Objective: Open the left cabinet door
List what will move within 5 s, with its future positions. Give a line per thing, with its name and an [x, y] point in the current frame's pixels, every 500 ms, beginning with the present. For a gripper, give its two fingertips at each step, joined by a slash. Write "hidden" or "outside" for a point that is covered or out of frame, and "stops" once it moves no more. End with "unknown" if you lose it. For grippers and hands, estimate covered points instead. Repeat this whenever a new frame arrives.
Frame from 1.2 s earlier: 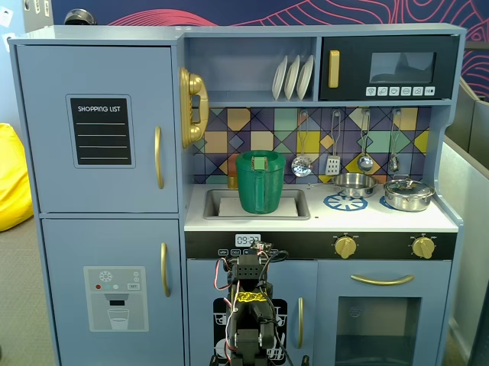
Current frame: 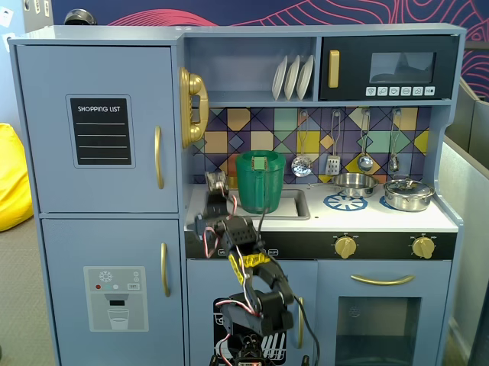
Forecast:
blue cabinet door with shopping list: [101, 129] [101, 129] [101, 129] [99, 131] [98, 133] [99, 132] [94, 134] [86, 138] [78, 142] stops
gripper: [205, 223]/[195, 224] [183, 175]/[167, 177] [164, 168]/[148, 173] [144, 163]/[130, 170] [154, 164]/[141, 171] [187, 166]/[174, 172] [193, 172]/[181, 177] [148, 178]/[139, 185] [182, 181]/[173, 186] [255, 292]/[246, 292] [259, 326]/[258, 325]

